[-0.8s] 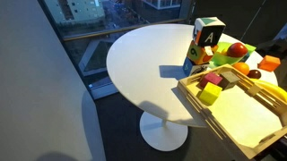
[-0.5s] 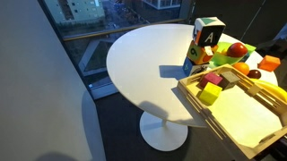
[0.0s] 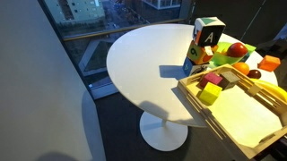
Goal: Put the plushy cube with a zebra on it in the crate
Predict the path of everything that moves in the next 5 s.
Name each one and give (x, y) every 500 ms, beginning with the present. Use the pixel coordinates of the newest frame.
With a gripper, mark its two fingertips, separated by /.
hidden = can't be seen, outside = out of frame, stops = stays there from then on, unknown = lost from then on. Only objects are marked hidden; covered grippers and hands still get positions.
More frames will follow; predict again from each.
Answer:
black robot gripper: outside outside outside outside outside outside outside (266, 4)/(276, 1) (243, 11)/(257, 8) (225, 12)/(242, 10) (215, 16)/(235, 13)

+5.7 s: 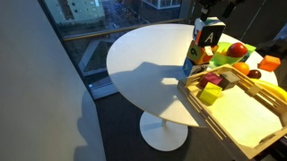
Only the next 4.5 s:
plush cube with zebra and letter A: (209, 32) (209, 32) (209, 32) (211, 33) (226, 36) (250, 50) (262, 93) (258, 118) stops
black robot gripper: (203, 20)/(226, 17) (202, 24)/(223, 21) (203, 28)/(221, 24) (209, 28)/(216, 26) (228, 31)/(232, 29) (250, 36)/(253, 34) outside outside outside outside

